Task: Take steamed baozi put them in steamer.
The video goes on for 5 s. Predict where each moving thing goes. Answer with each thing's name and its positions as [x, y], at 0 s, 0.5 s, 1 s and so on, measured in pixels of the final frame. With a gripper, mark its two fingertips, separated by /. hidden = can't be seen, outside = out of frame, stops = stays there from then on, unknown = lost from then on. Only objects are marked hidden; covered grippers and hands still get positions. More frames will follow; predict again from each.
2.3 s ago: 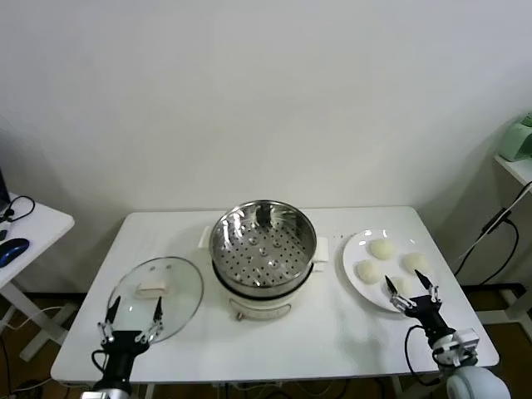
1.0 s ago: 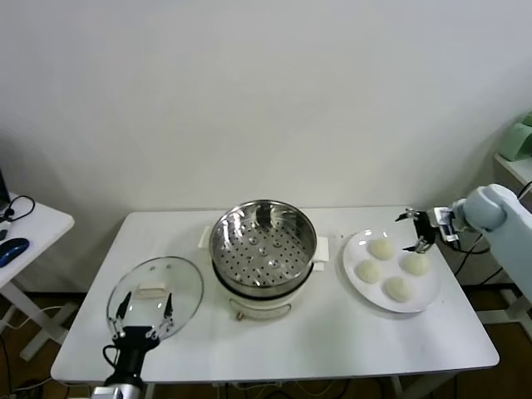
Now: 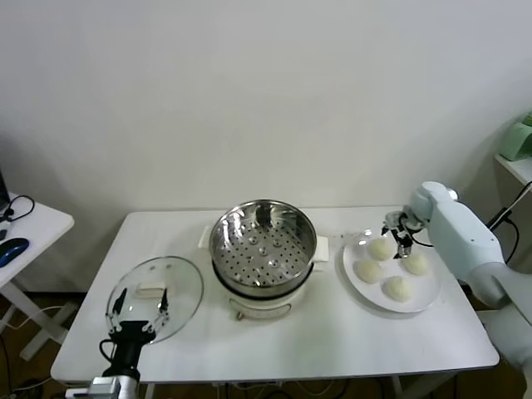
white baozi: [382, 249] [382, 249] [380, 249] [372, 225] [365, 202] [320, 186] [272, 204] [263, 223] [265, 229] stops
robot's right gripper: [384, 237]/[395, 261] [379, 238]/[389, 262] [378, 241]/[387, 262] [380, 236]/[390, 256] [363, 204]/[379, 222] [311, 178]/[333, 192] [258, 200]/[283, 209] [250, 222]/[275, 227] [253, 228]/[277, 232] [252, 229]/[281, 233] [259, 216]/[289, 223]

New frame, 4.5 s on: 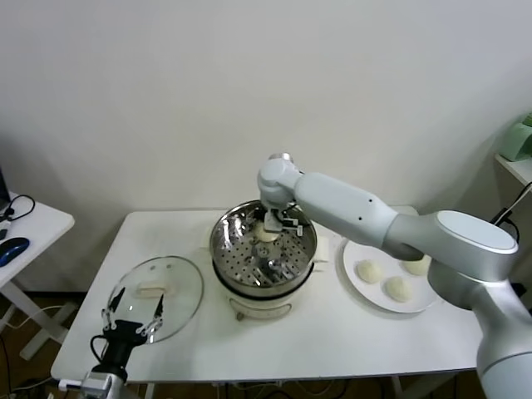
white baozi: [369, 271] [369, 271] [369, 271] [369, 271] [369, 271] [369, 271] [369, 271] [369, 270] [368, 268] [357, 238] [322, 187]
robot's left gripper: [124, 287]/[162, 294] [124, 284]/[162, 290] [120, 274]/[159, 276] [116, 275]/[156, 275] [112, 279]/[151, 279] [110, 282]/[150, 282] [109, 284]/[149, 283] [110, 285]/[149, 284] [109, 286]/[149, 285] [116, 284]/[155, 284] [129, 276]/[167, 279]
robot's right gripper: [252, 229]/[281, 233] [259, 216]/[289, 223] [320, 187]/[342, 211] [367, 217]/[380, 245] [372, 249]/[383, 275] [369, 256]/[378, 282] [365, 261]/[374, 286] [365, 263]/[373, 286] [364, 261]/[371, 282] [355, 234]/[359, 255] [324, 182]/[326, 203]

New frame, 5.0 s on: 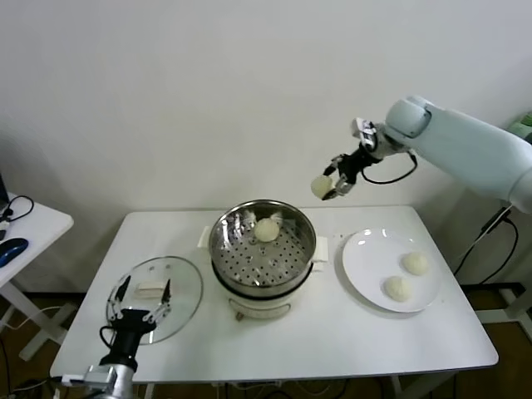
white baozi: [322, 187] [274, 210] [252, 226] [246, 240] [240, 253] stops
robot's left gripper: [129, 276]/[167, 279] [142, 278]/[181, 283] [143, 285]/[181, 291] [139, 286]/[178, 292] [139, 283]/[177, 289] [138, 283]/[176, 289] [129, 276]/[167, 281] [121, 269]/[160, 274] [118, 274]/[157, 278] [120, 279]/[158, 282] [120, 281]/[158, 284]
robot's right gripper: [324, 182]/[326, 203] [269, 193]/[271, 214] [243, 233]/[246, 254] [238, 242]/[242, 264] [237, 245]/[241, 270] [240, 240]/[246, 265] [282, 207]/[293, 233] [366, 215]/[382, 242] [396, 261]/[412, 288] [401, 276]/[417, 303] [394, 275]/[410, 302]

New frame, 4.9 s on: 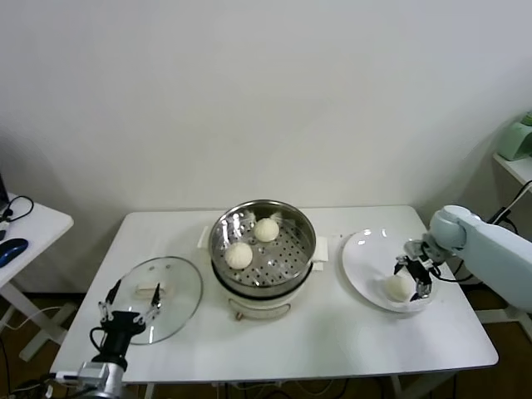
white baozi: [399, 288] [399, 288] [398, 287] [394, 275] [367, 232] [316, 207] [281, 237] [274, 260] [271, 274] stops
robot's left gripper: [120, 280]/[158, 283] [120, 280]/[158, 284] [123, 280]/[161, 283] [123, 280]/[161, 283] [127, 278]/[164, 282] [126, 284]/[163, 288] [126, 290]/[164, 294] [129, 289]/[167, 294] stops
robot's right gripper: [396, 276]/[412, 303] [393, 277]/[408, 304] [393, 279]/[406, 302] [393, 276]/[405, 298] [365, 224]/[382, 243] [302, 196]/[330, 203] [260, 246]/[287, 239] [254, 274]/[279, 262] [257, 283]/[281, 269] [257, 284]/[285, 268] [255, 276]/[285, 261]

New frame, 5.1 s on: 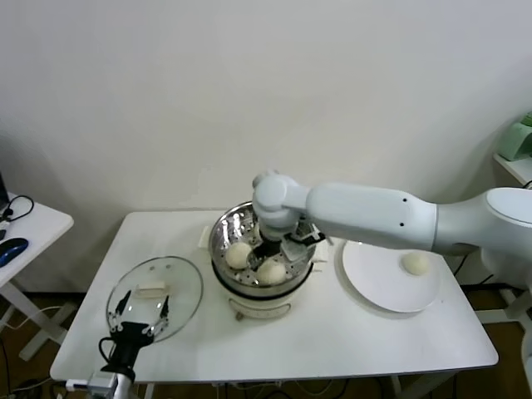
white baozi: [416, 263] [416, 263] [416, 263] [416, 263] [416, 263] [416, 263] [416, 263] [414, 260] [406, 246] [371, 211] [320, 203]
robot's left gripper: [130, 291]/[167, 295] [132, 283]/[169, 288] [136, 280]/[174, 285] [134, 286]/[172, 291] [128, 291]/[166, 295] [126, 292]/[164, 296] [127, 293]/[165, 297] [128, 293]/[166, 297] [128, 293]/[166, 298] [133, 292]/[171, 297] [141, 283]/[179, 288]
robot's right gripper: [255, 272]/[285, 259] [281, 226]/[314, 232] [364, 204]/[384, 231] [416, 230]/[429, 258] [429, 245]/[441, 272] [418, 253]/[428, 279] [414, 254]/[424, 280] [414, 256]/[421, 277] [409, 250]/[415, 270] [378, 205]/[381, 225] [318, 190]/[321, 210]

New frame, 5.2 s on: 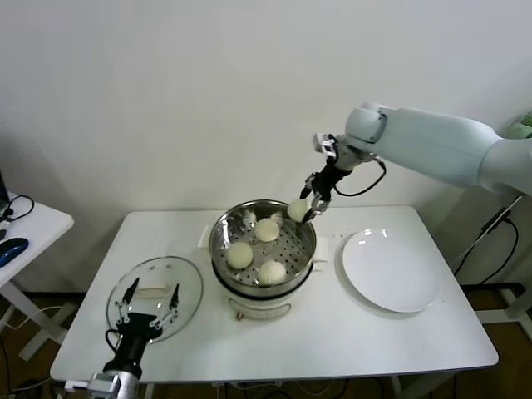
white baozi: [299, 210] [291, 232] [290, 240] [290, 245] stops
robot's left gripper: [139, 279]/[178, 284] [136, 273]/[175, 279] [136, 272]/[176, 277] [138, 270]/[177, 276] [139, 270]/[178, 276] [140, 267]/[179, 273] [143, 261]/[182, 268] [143, 256]/[182, 262] [139, 255]/[178, 261] [140, 259]/[178, 266] [138, 265]/[177, 272]
robot's right gripper: [302, 202]/[306, 223] [289, 226]/[293, 246] [290, 234]/[294, 254] [290, 237]/[295, 256] [288, 235]/[294, 259] [288, 227]/[294, 251] [294, 210]/[296, 237] [308, 200]/[300, 228] [329, 189]/[309, 214] [367, 219]/[338, 232] [382, 259]/[350, 266]

